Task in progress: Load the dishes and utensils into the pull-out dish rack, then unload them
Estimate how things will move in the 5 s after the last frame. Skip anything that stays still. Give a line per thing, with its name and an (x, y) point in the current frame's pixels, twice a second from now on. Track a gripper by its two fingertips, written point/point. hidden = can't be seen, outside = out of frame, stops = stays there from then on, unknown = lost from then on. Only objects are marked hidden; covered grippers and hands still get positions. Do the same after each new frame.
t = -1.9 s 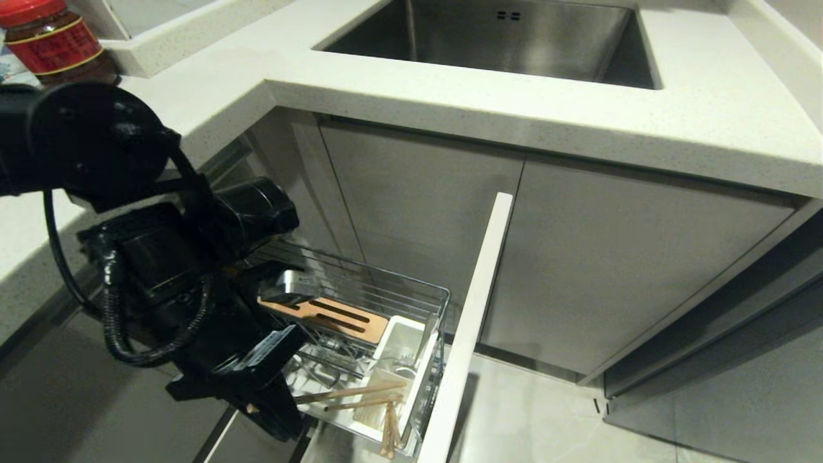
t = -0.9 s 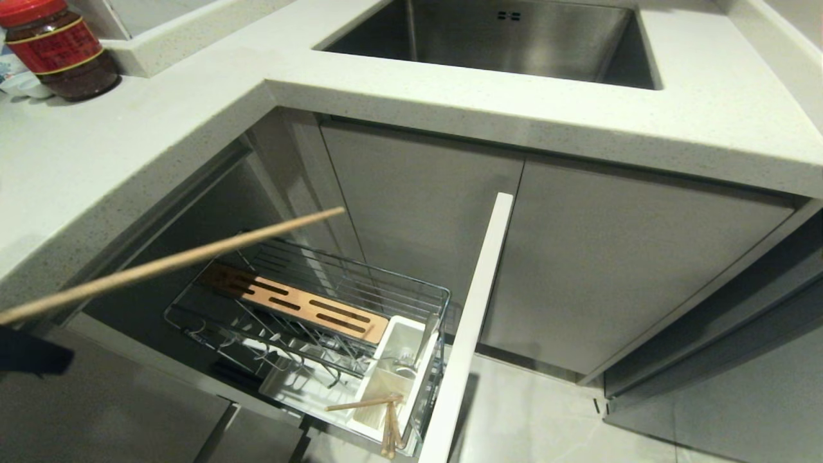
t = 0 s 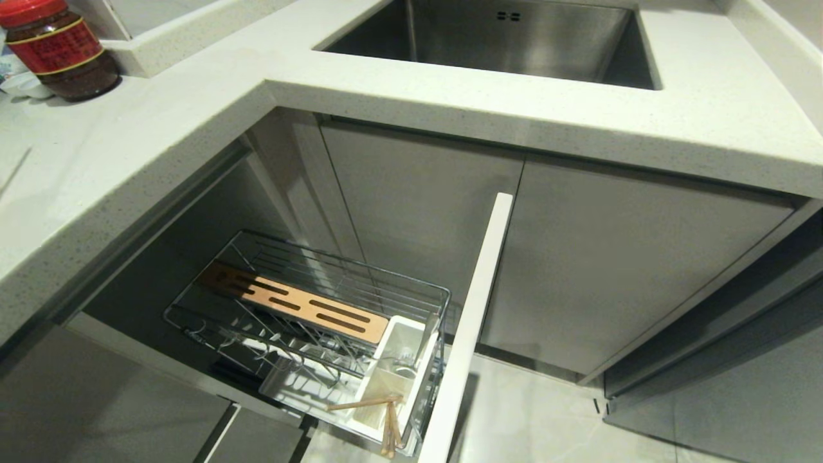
robot's left gripper: outside outside outside outside outside outside outside outside outside outside (247, 261)/(249, 260)

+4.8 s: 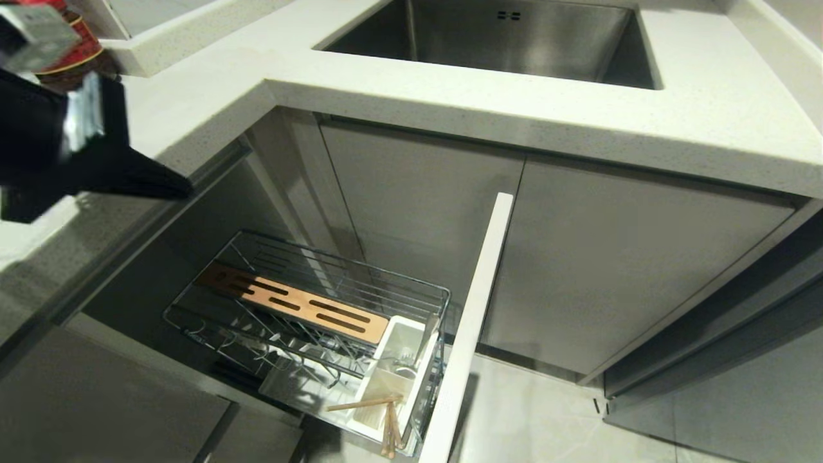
wooden chopstick: (364, 404) (364, 404) (364, 404) (364, 404) (364, 404) (364, 404) (362, 403) (351, 400) (340, 396) (312, 377) (247, 340)
robot's left gripper: (188, 191)/(189, 190) (290, 325)/(291, 325) (301, 368)/(335, 365) (295, 399)/(352, 400) (297, 411)/(362, 413) (298, 414)/(366, 416) (316, 416)/(349, 417) (335, 421)/(337, 422) (317, 419)/(319, 419) (279, 392)/(282, 393) (215, 360)/(217, 360)

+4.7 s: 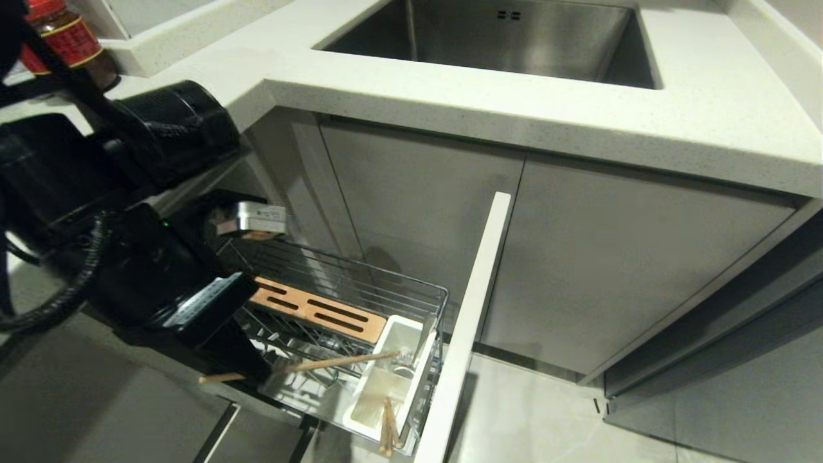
wooden chopstick: (300, 368) (220, 326) (107, 183) (45, 103) hidden hidden hidden hidden hidden hidden hidden
robot's left gripper: (261, 383)/(263, 384) (174, 352)/(176, 353) outside outside stops

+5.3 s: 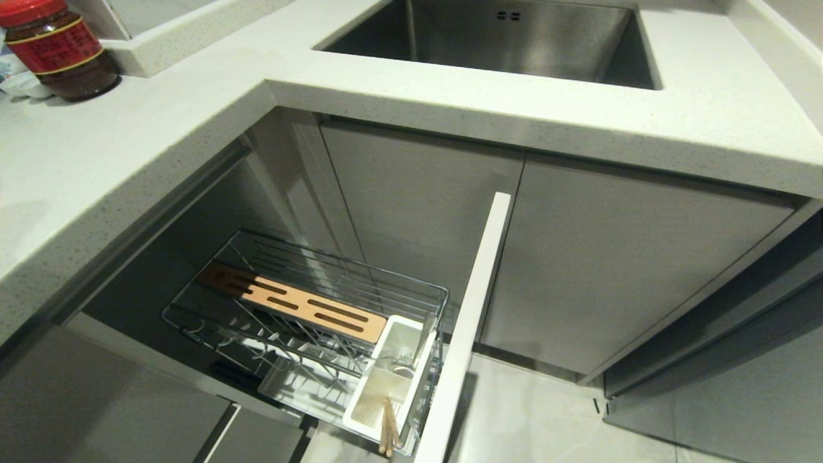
robot's left gripper: outside outside outside (126, 94)/(127, 93) (269, 203)/(271, 202) (303, 302)/(304, 301) (324, 370)/(325, 370) (292, 363)/(294, 364) (297, 357)/(297, 358) (329, 376)/(329, 377) (341, 354)/(351, 379)

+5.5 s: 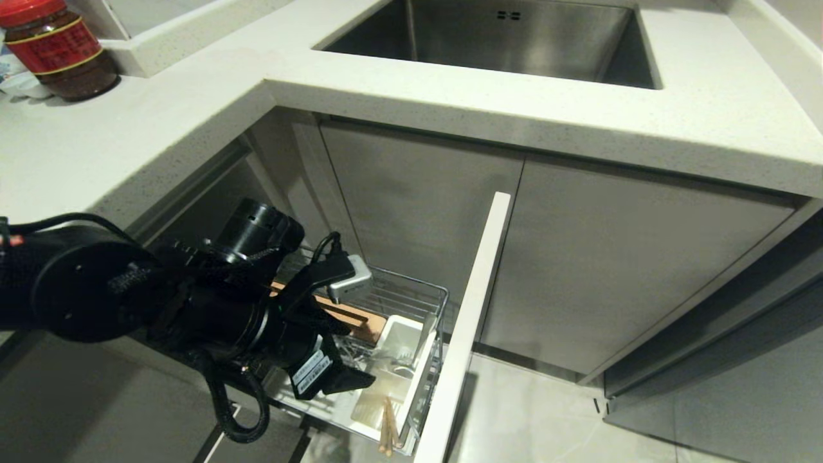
metal spoon: (395, 363) (395, 363) (394, 361) (392, 359) (387, 359) (371, 351) (326, 307) (280, 255) hidden hidden hidden
robot's left gripper: (346, 335)/(368, 383) (361, 329)/(388, 379) (365, 333)/(386, 370) (375, 348)/(376, 350) (373, 347)/(374, 349) (354, 339)/(355, 341) (316, 302)/(318, 304) (248, 221)/(250, 222) outside outside outside

